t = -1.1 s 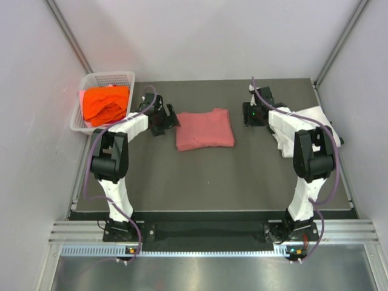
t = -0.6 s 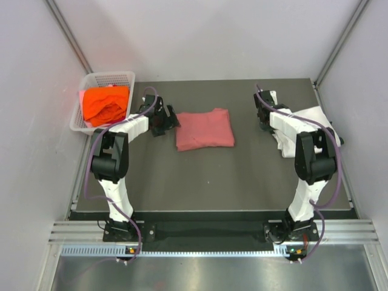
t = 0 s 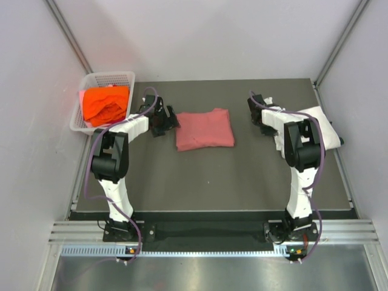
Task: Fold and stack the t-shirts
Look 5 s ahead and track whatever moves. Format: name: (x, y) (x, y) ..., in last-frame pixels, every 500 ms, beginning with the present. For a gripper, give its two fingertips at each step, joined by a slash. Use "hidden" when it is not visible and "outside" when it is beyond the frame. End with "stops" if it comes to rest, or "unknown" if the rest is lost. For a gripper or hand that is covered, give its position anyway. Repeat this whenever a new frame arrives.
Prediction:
folded salmon-red t-shirt: (205, 130) (205, 130) (205, 130) (205, 130) (205, 130) (205, 130) (204, 130) (207, 133) (234, 133) (272, 141) (294, 145)
folded white t-shirt: (304, 132) (292, 131) (287, 131) stops
robot's left gripper: (165, 133)/(180, 126) (165, 133)/(179, 127) (162, 135)/(178, 128) (167, 134)/(182, 126) (172, 128)/(184, 121) (180, 124)/(182, 123) (181, 124)/(181, 124) (184, 125)/(184, 125) (213, 131)/(213, 131) (249, 147)/(249, 147) (276, 156)/(276, 156)
robot's right gripper: (276, 134)/(277, 134) (243, 119)/(254, 117) (240, 107)/(256, 107) (226, 121)/(238, 125) (221, 114)/(229, 117) (221, 116)/(223, 116) (224, 117)/(224, 117) (228, 115)/(228, 115) (256, 113)/(256, 113) (297, 117)/(297, 117) (317, 122)/(318, 122)

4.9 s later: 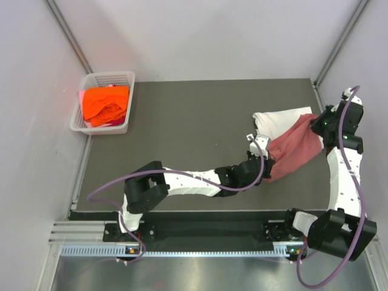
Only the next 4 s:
folded salmon-red t-shirt: (294, 147) (293, 135) (298, 133) (295, 132) (291, 131) stops
robot's left gripper: (273, 159)/(273, 159) (270, 138)/(270, 138) (273, 131)/(273, 131) (271, 126)/(271, 126) (248, 117)/(264, 114) (187, 101)/(206, 95) (156, 151)/(175, 146) (141, 162)/(161, 157) (139, 162)/(159, 156)
robot's right gripper: (314, 123)/(314, 123) (322, 118)/(322, 118) (329, 117)/(329, 117) (324, 114)/(324, 115) (310, 98)/(322, 110) (305, 96)/(321, 105) (271, 127)/(290, 129) (269, 145)/(290, 148) (268, 147)/(288, 149)

